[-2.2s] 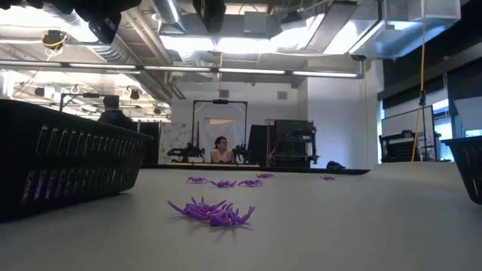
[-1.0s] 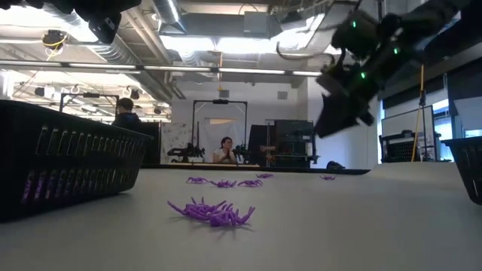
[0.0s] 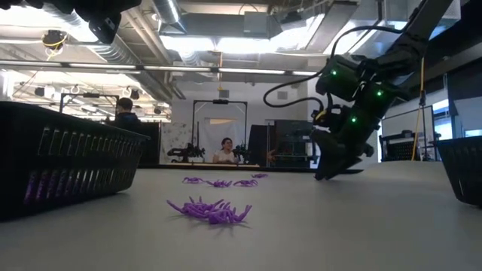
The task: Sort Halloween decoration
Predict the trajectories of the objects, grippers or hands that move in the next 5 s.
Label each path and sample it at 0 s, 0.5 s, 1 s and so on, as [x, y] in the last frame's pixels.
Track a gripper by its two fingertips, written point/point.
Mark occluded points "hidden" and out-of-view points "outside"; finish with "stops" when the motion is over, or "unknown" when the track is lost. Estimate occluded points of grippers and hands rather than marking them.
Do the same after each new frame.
purple toy spider: [226, 215] [226, 215] [226, 215] [226, 215] [227, 212] [230, 198] [166, 96] [115, 14] hidden hidden hidden
purple toy spider: [197, 209] [197, 209] [197, 209] [197, 209] [198, 208] [203, 203] [222, 205] [238, 206] [238, 206] [238, 206] [229, 205]
robot's right gripper: [317, 182]/[326, 181] [300, 158]/[301, 159] [261, 96]/[262, 96] [231, 100]/[227, 115] [202, 175]/[198, 173] [225, 223]/[223, 214] [225, 189]/[225, 189] [122, 33]/[123, 34] [115, 21]/[129, 42] [231, 150]/[225, 155] [253, 219]/[248, 207]

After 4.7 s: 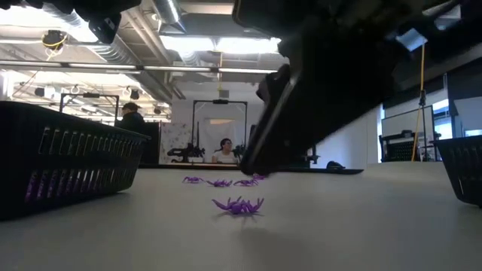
purple toy spider: [238, 206] [223, 203] [208, 201] [198, 199] [202, 198] [202, 182] [171, 107] hidden hidden hidden hidden
robot's right gripper: [259, 172]/[248, 173] [250, 230]/[246, 217] [239, 212]/[239, 211] [192, 141]/[192, 141] [194, 209]/[200, 196] [217, 209]/[217, 208] [179, 118]/[179, 118] outside [79, 61]/[99, 68] [174, 97]/[179, 97] [186, 123]/[188, 122]

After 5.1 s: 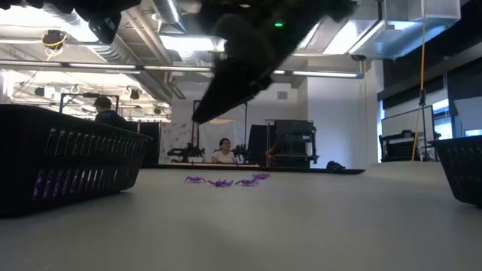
purple toy spider: [247, 183] [247, 183] [246, 183] [244, 183] [223, 144] [171, 46] hidden hidden hidden hidden hidden
robot's right gripper: [195, 122]/[197, 122] [242, 155]/[244, 155] [246, 176]/[253, 175] [246, 196]/[254, 195] [241, 181]/[242, 181] [178, 60]/[178, 60] [132, 11]/[134, 14] [96, 29]/[116, 50] [167, 56]/[176, 66] [223, 116]/[227, 123] [221, 137]/[226, 140]

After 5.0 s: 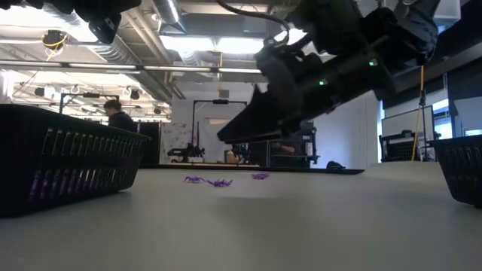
purple toy spider: [220, 184] [220, 184] [224, 183] [190, 144] [157, 106] hidden hidden hidden hidden hidden hidden
purple toy spider: [194, 180] [194, 180] [194, 180] [194, 180] [194, 180] [194, 180] [194, 180] [194, 180] [194, 180] [185, 179] [188, 179]
robot's right gripper: [221, 137]/[226, 140] [208, 174]/[214, 171] [221, 187]/[228, 186] [217, 182]/[217, 182] [166, 116]/[166, 116] [120, 32]/[121, 33] [134, 66]/[144, 73] [191, 153]/[196, 155] [201, 165]/[206, 165] [200, 187]/[205, 187] [203, 174]/[204, 174]

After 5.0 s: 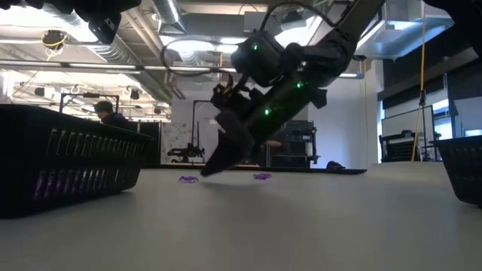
purple toy spider: [188, 179] [188, 179] [188, 179] [172, 145] [148, 94] hidden hidden hidden hidden hidden hidden
robot's right gripper: [203, 174]/[204, 174] [177, 143]/[182, 145] [183, 181]/[196, 178] [191, 179]/[192, 179] [165, 117]/[165, 117] [102, 2]/[105, 9] [182, 95]/[189, 96] [251, 138]/[256, 139] [255, 161]/[260, 161] [256, 178]/[261, 178] [249, 162]/[249, 162]

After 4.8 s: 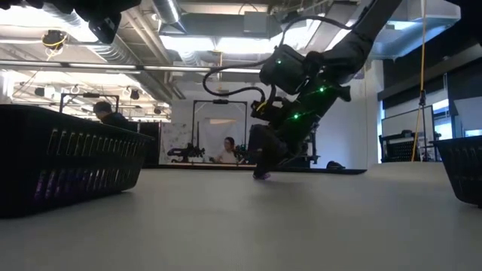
purple toy spider: [261, 177] [260, 177] [259, 177] [258, 177] [259, 177] [232, 128] [166, 61] [110, 33] hidden hidden hidden
robot's right gripper: [256, 176]/[256, 176] [224, 118]/[224, 118] [252, 148]/[258, 147] [251, 180]/[263, 179] [256, 183]/[257, 183] [238, 139]/[238, 139] [167, 22]/[167, 22] [94, 31]/[98, 36] [118, 40]/[128, 53] [156, 92]/[162, 99] [195, 64]/[199, 73]

